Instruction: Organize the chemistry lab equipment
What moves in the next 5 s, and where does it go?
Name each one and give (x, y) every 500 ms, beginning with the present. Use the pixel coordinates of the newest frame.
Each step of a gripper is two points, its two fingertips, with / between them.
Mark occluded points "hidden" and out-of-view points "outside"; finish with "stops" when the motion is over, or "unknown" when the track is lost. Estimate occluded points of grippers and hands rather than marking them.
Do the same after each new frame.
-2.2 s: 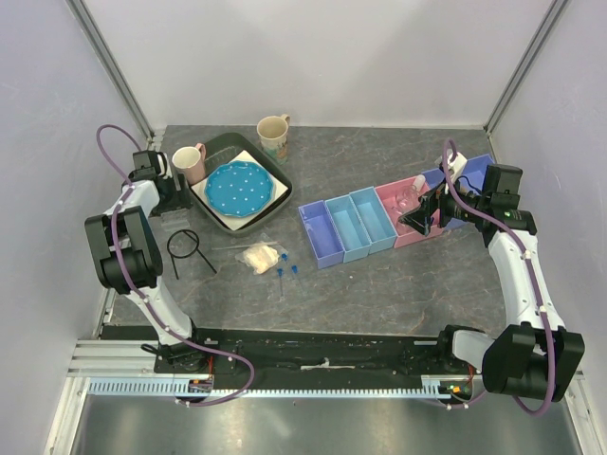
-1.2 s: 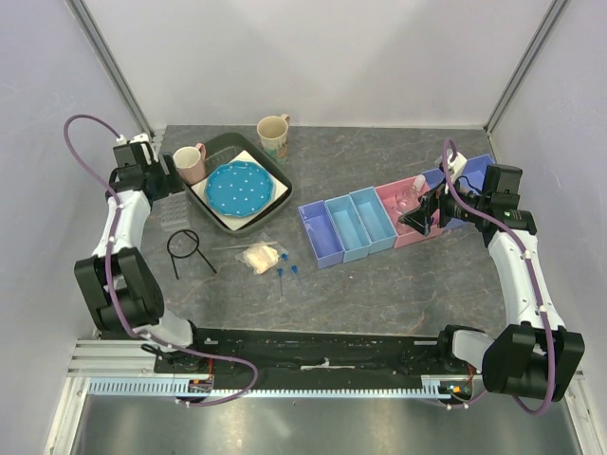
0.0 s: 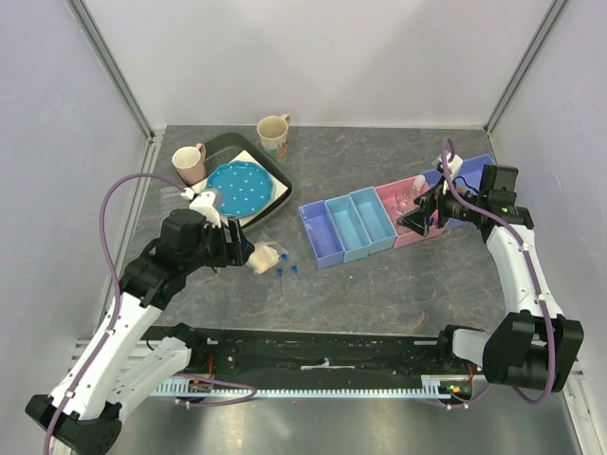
tan bristle brush: hidden hidden hidden hidden (453, 189) (454, 187) (455, 177) (431, 179) (376, 208) (371, 211) (369, 219)
robot's left gripper: (227, 246)/(252, 246) (216, 249)/(242, 247) (205, 251)/(233, 246) (206, 246)/(233, 243) (216, 228)/(243, 228) (215, 227)/(242, 228) (211, 227)/(238, 228) (206, 229)/(236, 230) (202, 236)/(232, 235) (202, 239)/(231, 238) (204, 240)/(237, 239)
robot's right gripper: (398, 219)/(414, 201) (399, 220)/(415, 202) (403, 220)/(420, 203) (426, 207)/(448, 192) (463, 192)/(476, 173) (464, 196)/(465, 194) (476, 177)/(476, 177) (425, 196)/(425, 196) (380, 220)/(380, 220) (379, 218)/(379, 218) (375, 210)/(384, 209)

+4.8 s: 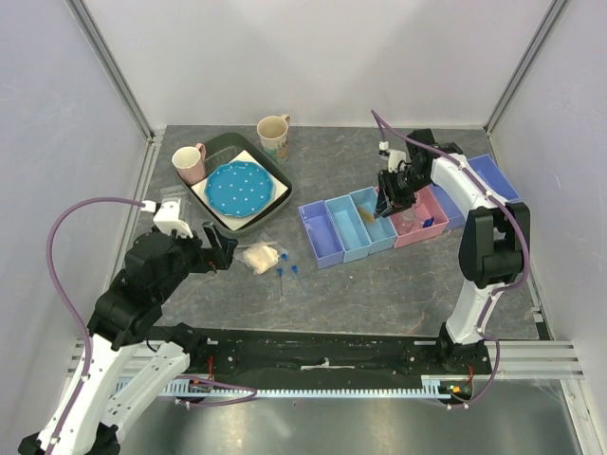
black wire tripod stand: (189, 251) (189, 251) (189, 251) (189, 251) (189, 247) (190, 242) (262, 227) (296, 220) (308, 216) (380, 185) (470, 154)
robot's left gripper: (203, 240)/(235, 239) (196, 231)/(232, 228) (184, 235)/(212, 229) (194, 241)/(206, 239) (191, 242)/(192, 242) (191, 235)/(191, 235) (254, 225)/(254, 225) (286, 221)/(286, 221) (278, 220)/(285, 218) (223, 209)/(251, 211) (216, 245)/(247, 247)
robot's right gripper: (375, 216)/(382, 215) (377, 217)/(389, 200) (369, 240)/(375, 221) (368, 243)/(373, 224) (368, 243)/(373, 224) (369, 247)/(373, 226) (348, 246)/(342, 214) (310, 270)/(303, 243) (303, 242)/(303, 242) (399, 187)/(399, 187) (478, 172)/(478, 172)

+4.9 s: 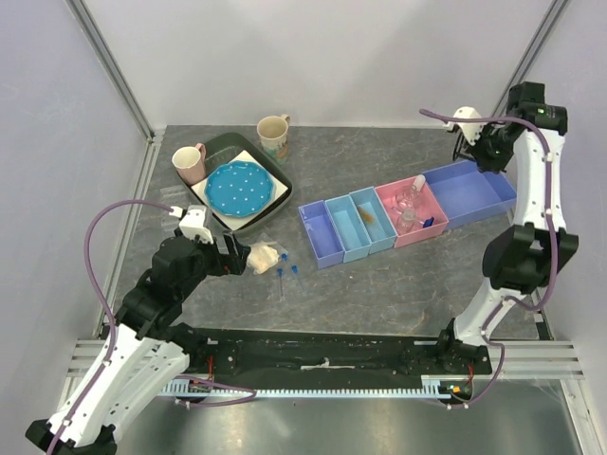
black wire tripod stand: (470, 152) (466, 171) (463, 187) (463, 190) (466, 188) stops
robot's left gripper: (217, 244)/(248, 246) (214, 242)/(245, 245) (214, 242)/(245, 245) (214, 242)/(245, 245) (215, 242)/(246, 246) (238, 261)/(262, 260) (248, 273)/(271, 266) (261, 272)/(285, 270) (268, 281)/(290, 282) (270, 284)/(286, 285) (270, 281)/(284, 282)
robot's right gripper: (480, 168)/(480, 168) (471, 185)/(471, 185) (467, 196)/(467, 196) (465, 200)/(468, 195) (455, 188)/(464, 177) (405, 226)/(416, 209) (399, 237)/(408, 222) stops

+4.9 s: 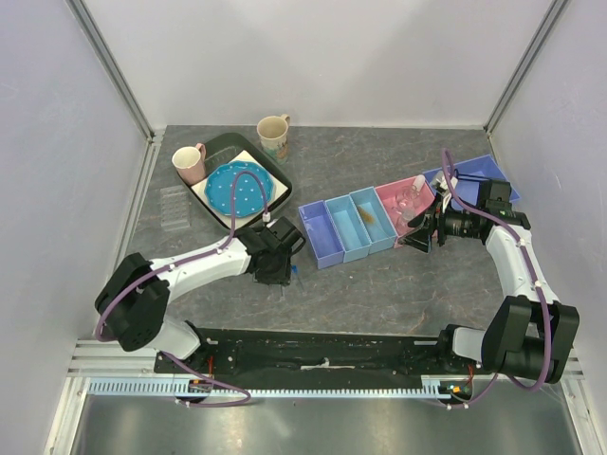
thin clear glass rod: hidden hidden (243, 246) (243, 246) (243, 246) (243, 246) (242, 245) (245, 242) (285, 227) (315, 228) (343, 229)
robot's left gripper: (269, 282)/(284, 283) (263, 263)/(278, 263) (254, 242)/(268, 237) (259, 247)/(271, 234) (261, 252)/(268, 240) (264, 247)/(266, 244) (256, 249)/(256, 249) (248, 253)/(248, 253) (294, 246)/(294, 246) (345, 244)/(345, 244) (351, 243)/(351, 243)

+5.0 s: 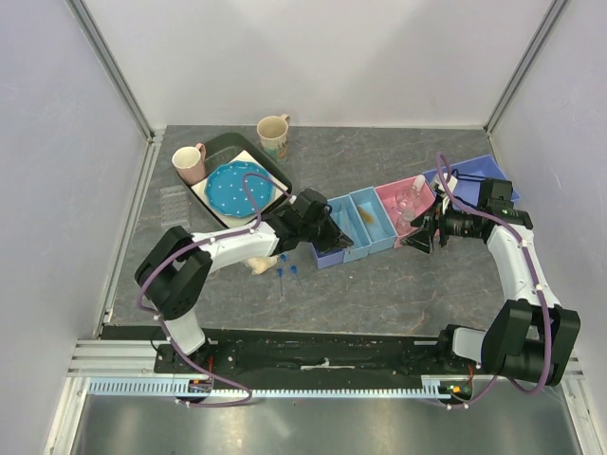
clear bag with cream contents: (261, 256) (261, 256) (261, 256) (261, 256) (260, 255) (254, 248) (281, 226) (316, 215) (319, 221) (319, 226) (319, 230)
robot's left gripper: (351, 243)/(351, 243) (348, 243)/(356, 236) (290, 237)/(309, 230) (244, 273)/(266, 260) (252, 273)/(259, 267) (244, 261)/(244, 261) (278, 235)/(278, 235) (318, 217)/(318, 217) (310, 228)/(310, 228) (308, 234)/(325, 238) (210, 210)/(235, 204)

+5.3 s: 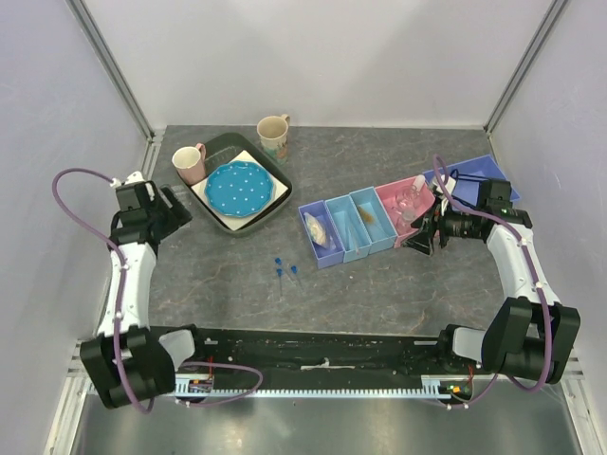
clear test tube rack: (175, 208) (175, 208) (175, 206) (180, 213) (206, 237) (227, 256) (228, 257) (231, 260) (239, 266) stops
robot's left gripper: (166, 228)/(188, 213) (150, 206)/(167, 194) (161, 214)/(168, 209) (169, 220)/(169, 220) (197, 251)/(197, 251) (221, 270)/(224, 267) (199, 236)/(208, 229) (203, 241)/(204, 239) (212, 256)/(213, 255) (196, 244)/(214, 226) (207, 250)/(225, 235)
robot's right gripper: (401, 242)/(410, 225) (399, 244)/(407, 227) (397, 245)/(405, 228) (396, 246)/(404, 228) (395, 247)/(402, 229) (395, 247)/(402, 229) (395, 247)/(402, 228) (395, 247)/(402, 228) (395, 247)/(402, 228) (367, 268)/(367, 244) (300, 308)/(301, 287)

